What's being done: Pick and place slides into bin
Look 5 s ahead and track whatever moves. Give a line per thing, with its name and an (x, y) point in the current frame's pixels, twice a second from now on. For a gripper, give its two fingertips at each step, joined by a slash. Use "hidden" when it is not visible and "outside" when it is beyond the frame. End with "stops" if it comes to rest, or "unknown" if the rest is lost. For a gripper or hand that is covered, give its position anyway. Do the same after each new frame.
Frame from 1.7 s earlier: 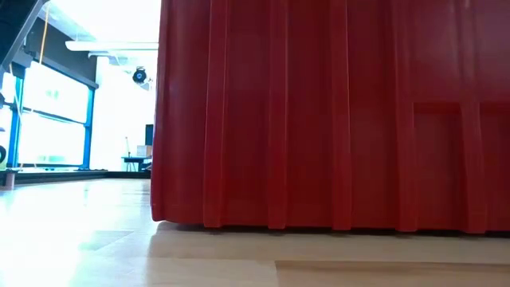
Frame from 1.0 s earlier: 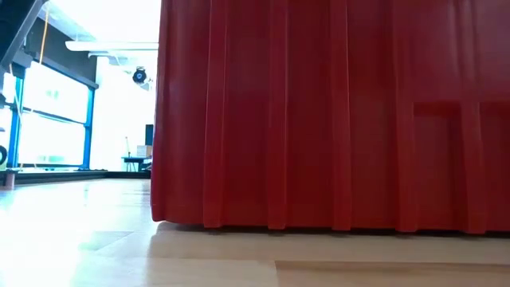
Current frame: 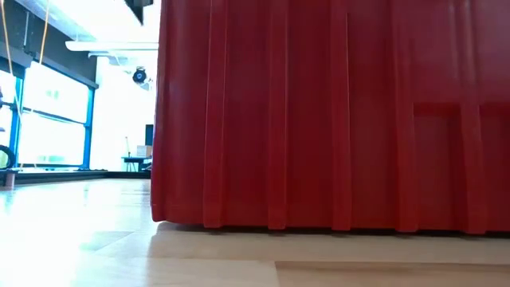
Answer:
black robot gripper: (142, 25)/(151, 4) (65, 29)/(100, 20) outside outside outside outside outside outside outside outside outside

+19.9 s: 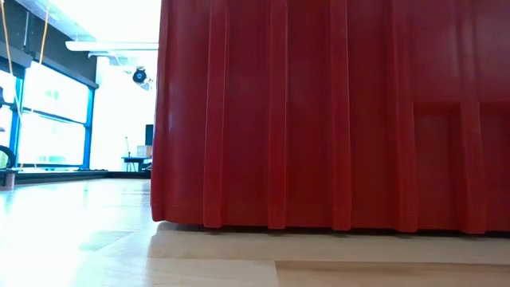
red plastic bin: (335, 114) (335, 114) (342, 115) (362, 116) stops

